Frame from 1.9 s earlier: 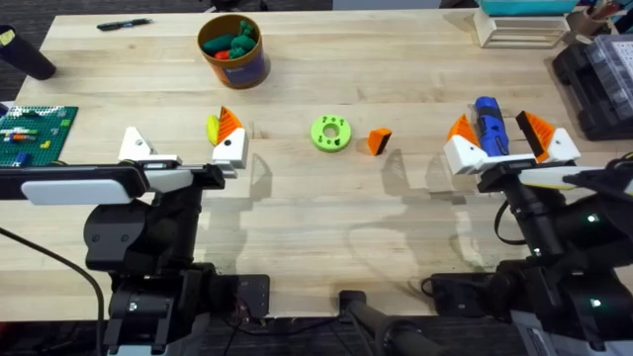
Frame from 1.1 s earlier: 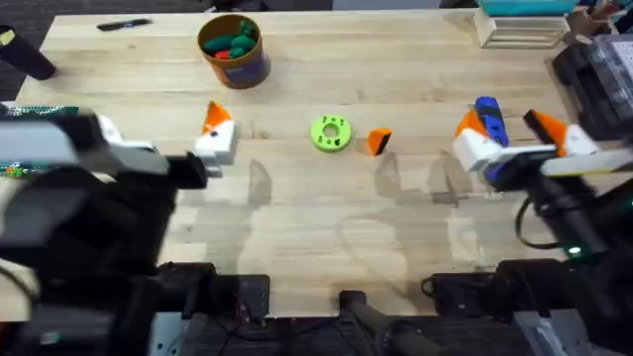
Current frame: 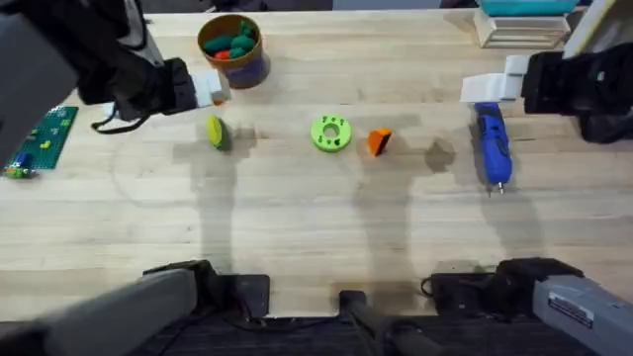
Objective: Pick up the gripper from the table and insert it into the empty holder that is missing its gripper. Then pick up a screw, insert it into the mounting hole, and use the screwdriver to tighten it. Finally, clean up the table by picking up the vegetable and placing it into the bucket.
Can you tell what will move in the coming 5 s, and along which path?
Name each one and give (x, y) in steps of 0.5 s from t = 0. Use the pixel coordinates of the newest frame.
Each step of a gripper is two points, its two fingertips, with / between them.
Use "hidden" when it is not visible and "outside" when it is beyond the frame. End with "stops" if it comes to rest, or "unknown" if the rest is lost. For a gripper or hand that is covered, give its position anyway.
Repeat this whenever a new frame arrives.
left gripper: (133, 107)/(220, 102) (176, 126)/(220, 124) (181, 138)/(234, 128) (123, 71)/(237, 56) (77, 34)/(221, 9) (111, 63)/(237, 47) (179, 101)/(277, 112) (236, 132)/(310, 166) (243, 132)/(316, 176) stops
right gripper: (464, 100)/(470, 102) (462, 101)/(468, 103) (462, 102)/(468, 104) (462, 103)/(468, 105) (462, 103)/(468, 105) (462, 103)/(468, 105) (462, 103)/(468, 105) (462, 103)/(468, 105) (462, 103)/(468, 105) (442, 112)/(448, 114) (416, 124)/(422, 127)

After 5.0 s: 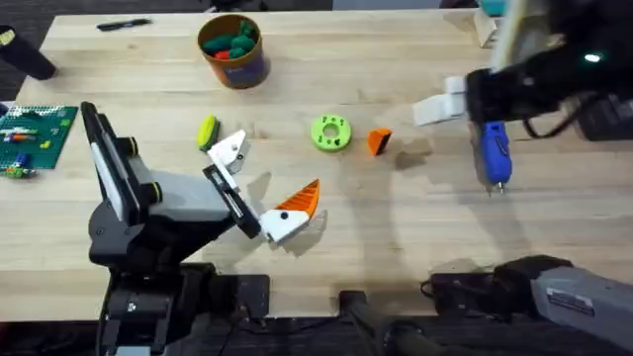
orange gripper finger: (379, 140) (378, 141) (377, 141) (373, 133) (369, 124) (352, 127) (327, 140) (305, 143) (294, 158) (288, 162) (279, 161)
left gripper: (244, 131)/(318, 179) (244, 131)/(318, 179) (244, 131)/(318, 179) (244, 132)/(318, 179) (244, 132)/(318, 179) (246, 132)/(319, 180) (248, 133)/(320, 183) (253, 135)/(323, 191) stops
right gripper: (416, 124)/(422, 127) (394, 136)/(403, 138) (372, 149)/(383, 149) (367, 142)/(378, 142) (366, 129)/(376, 129) (354, 130)/(364, 134) (335, 139)/(344, 150) (318, 144)/(325, 154) (307, 158)/(314, 168) (300, 162)/(307, 171) (292, 160)/(299, 170)

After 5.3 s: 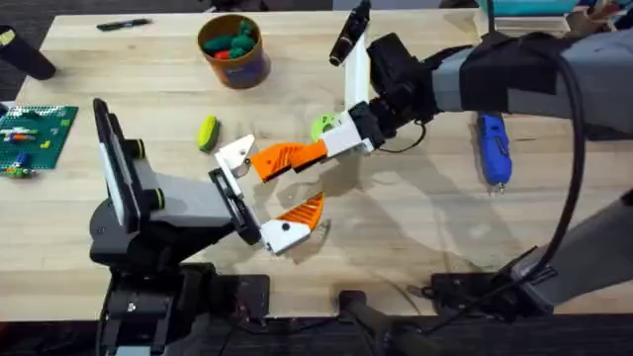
orange gripper finger: (274, 160) (273, 160) (270, 160) (265, 159) (258, 158) (253, 157) (251, 156) (251, 157) (253, 157) (256, 158) (262, 161)
left gripper: (253, 135)/(323, 192) (253, 135)/(323, 192) (252, 135)/(323, 191) (252, 134)/(323, 191) (252, 134)/(323, 191) (251, 135)/(322, 190) (250, 135)/(320, 189) (251, 136)/(319, 190) (254, 138)/(322, 194) (257, 139)/(324, 198) (278, 149)/(327, 205)
right gripper: (288, 159)/(295, 169) (287, 159)/(293, 169) (284, 158)/(290, 168) (278, 157)/(284, 167) (269, 155)/(276, 166) (262, 153)/(269, 165) (256, 151)/(265, 163) (251, 151)/(263, 163) (249, 157)/(264, 165) (247, 162)/(264, 167) (265, 145)/(283, 154)

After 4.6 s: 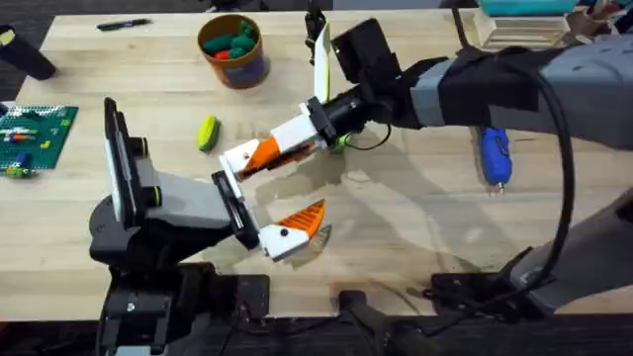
orange gripper finger: (256, 158) (263, 162) (269, 164) stops
left gripper: (258, 139)/(324, 199) (283, 151)/(327, 207) (303, 160)/(329, 214) stops
right gripper: (246, 163)/(264, 167) (269, 141)/(288, 151) (295, 124)/(316, 139) (325, 131)/(353, 141) (324, 142)/(346, 146) (323, 153)/(340, 152) (324, 156)/(338, 152) (326, 153)/(340, 149) (328, 150)/(342, 145) stops

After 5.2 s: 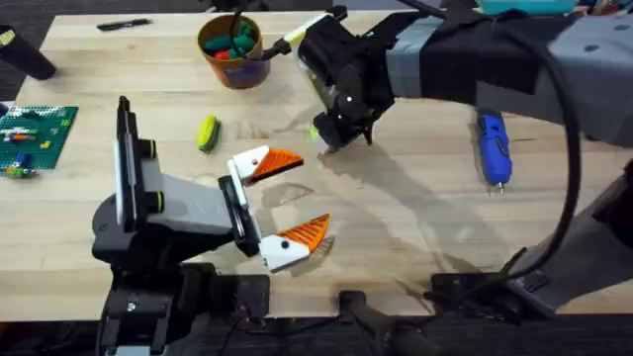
small black screw: hidden hidden hidden (314, 107) (275, 117) (261, 139) (253, 149) hidden hidden hidden hidden
right gripper: (330, 147)/(341, 142) (334, 144)/(339, 141) (330, 129)/(335, 127) (310, 106)/(316, 104) (272, 116)/(278, 114) (258, 139)/(264, 136) (250, 152)/(256, 149) (251, 156)/(257, 153) (251, 161)/(257, 158) stops

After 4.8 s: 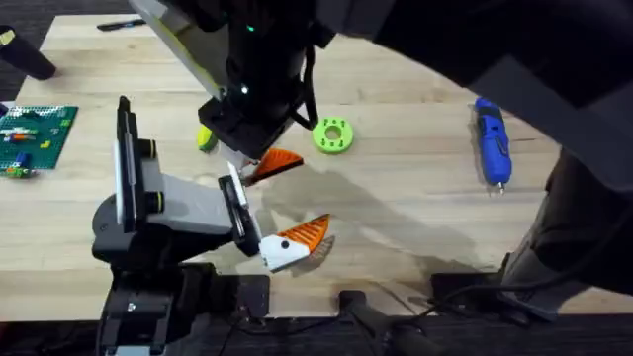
orange gripper finger: (269, 164) (269, 164) (269, 164) (269, 164) (275, 174) (285, 189) stops
small black screw: hidden (255, 162) (255, 162) (255, 161) (259, 172) (265, 188) stops
left gripper: (303, 160)/(329, 214) (303, 160)/(329, 213) (303, 160)/(329, 213) (304, 160)/(329, 214) (308, 170)/(324, 203) (315, 184)/(316, 187) stops
right gripper: (251, 163)/(257, 160) (250, 165)/(258, 161) (238, 163)/(277, 131) (259, 133)/(323, 89) (341, 94)/(415, 62) (427, 106)/(495, 97) (472, 120)/(528, 126) (473, 121)/(523, 127) (466, 126)/(511, 131) (469, 128)/(506, 134) (473, 123)/(505, 130)

